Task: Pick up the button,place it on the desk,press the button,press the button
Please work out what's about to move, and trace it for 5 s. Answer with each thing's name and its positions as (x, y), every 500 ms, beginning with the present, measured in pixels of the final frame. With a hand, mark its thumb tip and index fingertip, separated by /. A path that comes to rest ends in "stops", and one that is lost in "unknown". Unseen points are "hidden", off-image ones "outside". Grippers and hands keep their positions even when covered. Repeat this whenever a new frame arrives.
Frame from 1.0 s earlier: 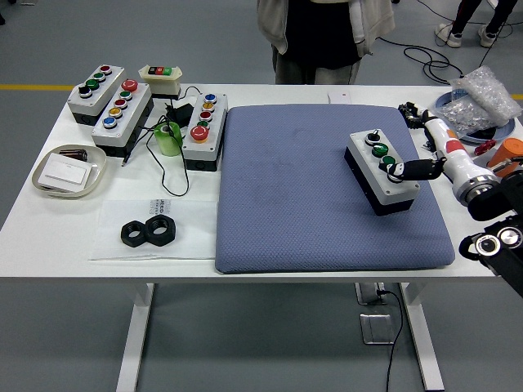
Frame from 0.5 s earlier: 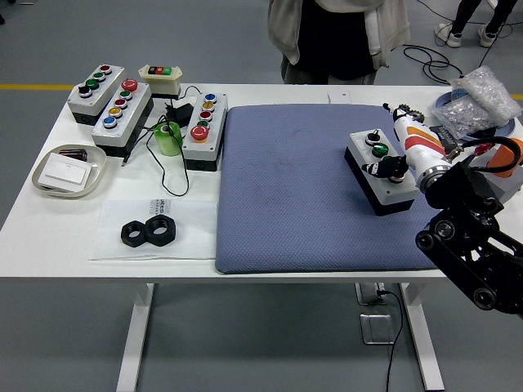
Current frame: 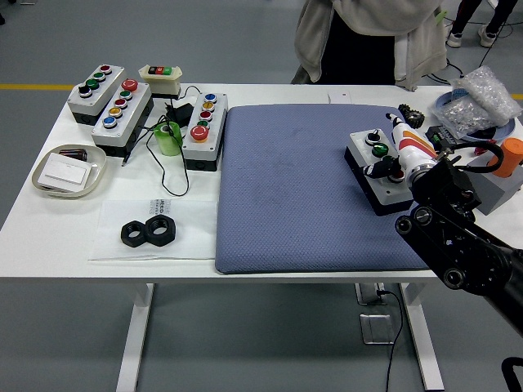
grey four-button control box: (382, 171) (386, 171) (387, 169) (377, 166) (346, 176) (328, 186) (328, 204) (333, 207) stops
white five-fingered robot hand: (361, 170)/(387, 115) (363, 169)/(393, 128) (369, 180)/(394, 140) (366, 176)/(383, 137) (341, 191)/(343, 147) (328, 205)/(318, 158) (332, 221)/(311, 178) (337, 225)/(317, 181) (342, 228)/(315, 181) (334, 220)/(312, 162) (372, 199)/(365, 134)

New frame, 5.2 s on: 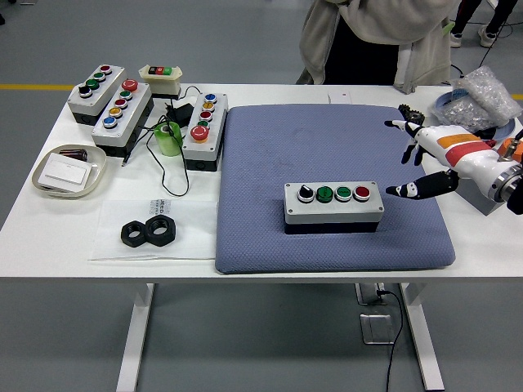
white five-fingered robot hand: (387, 190)/(386, 123) (374, 222)/(369, 173) (368, 230)/(362, 185) (367, 235)/(362, 190) (364, 231)/(359, 185) (357, 224)/(351, 180) (349, 235)/(343, 191) (348, 235)/(342, 192) (354, 209)/(349, 158) (353, 188)/(350, 129) (347, 181)/(348, 117)

